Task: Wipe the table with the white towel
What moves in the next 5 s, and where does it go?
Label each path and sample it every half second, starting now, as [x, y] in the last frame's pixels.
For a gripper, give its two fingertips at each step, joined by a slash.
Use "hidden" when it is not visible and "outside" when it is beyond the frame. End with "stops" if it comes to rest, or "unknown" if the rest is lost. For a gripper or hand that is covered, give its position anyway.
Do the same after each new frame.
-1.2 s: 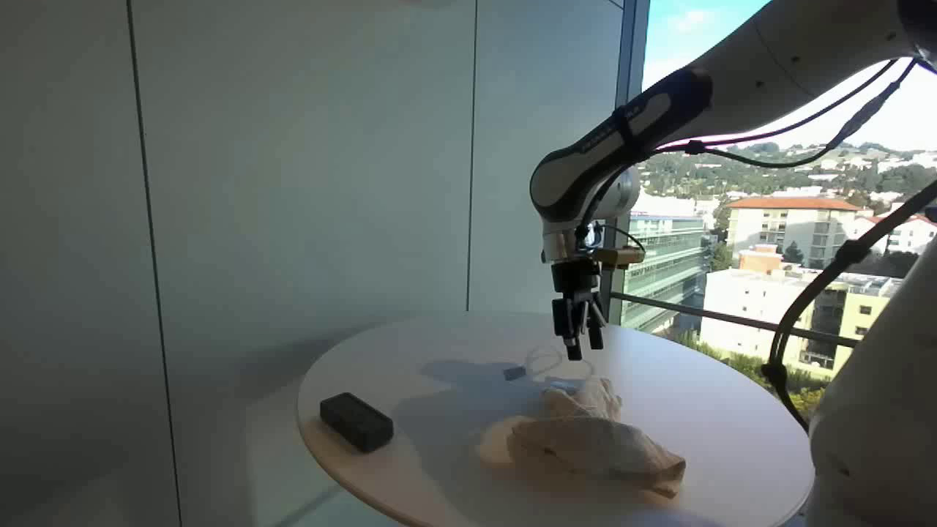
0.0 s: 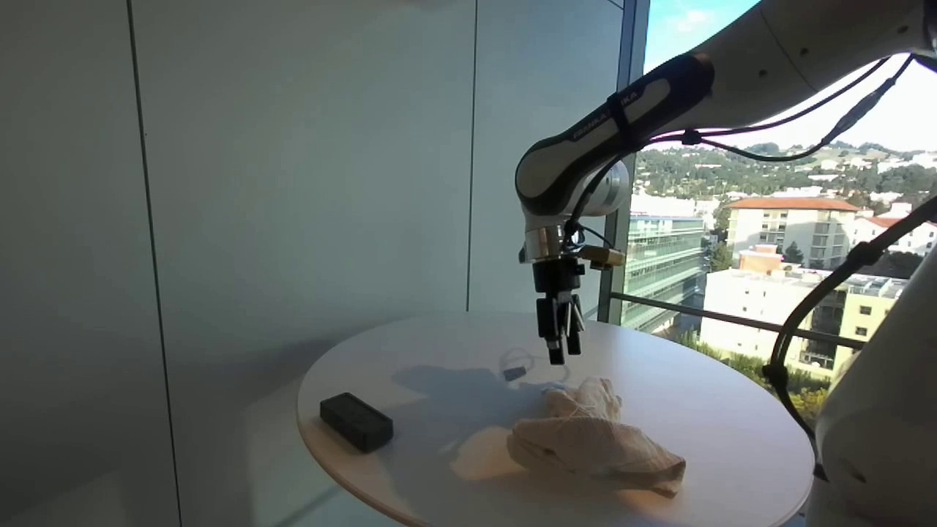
white towel: [593, 439] [591, 441] [589, 442] [587, 442] [585, 418] [586, 381] [528, 361] [489, 369] [494, 377] [521, 378] [520, 380]
gripper: [576, 352]/[560, 362] [571, 430]/[544, 441] [579, 449]/[554, 457] [579, 438]/[575, 440] [596, 385]/[590, 387] [605, 338]/[600, 340] [545, 317]/[544, 317] [484, 370]/[483, 370] [485, 372]/[484, 373] [552, 371]/[551, 371] [502, 369]/[501, 370]

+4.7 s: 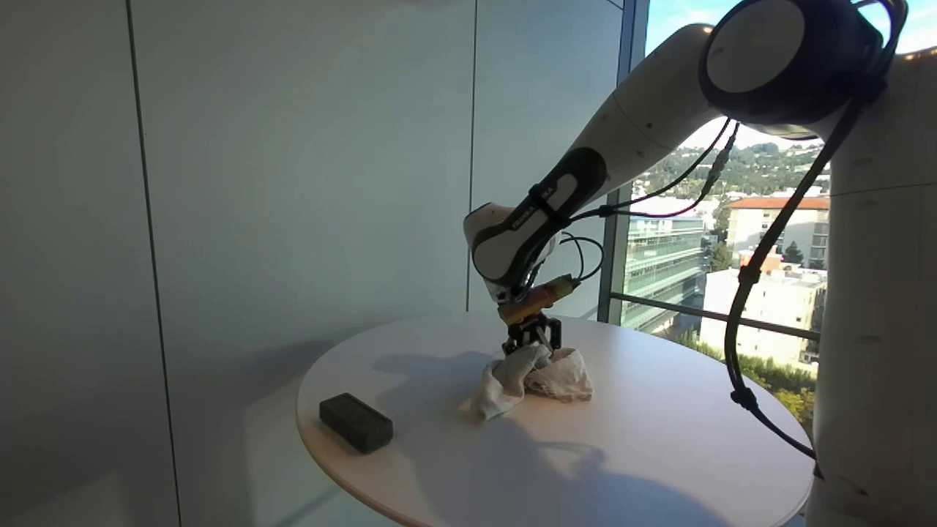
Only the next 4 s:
white towel: [530, 378] [514, 380] [533, 377] [531, 377] [501, 382] [486, 371] [489, 377] [496, 393] [501, 405]
gripper: [548, 370]/[547, 371] [488, 367]/[487, 368] [551, 365]/[550, 366] [560, 363]/[559, 364] [493, 360]/[491, 361] [487, 331]/[486, 333] [503, 323]/[502, 325] [513, 375]/[510, 378] [516, 376]/[509, 383]

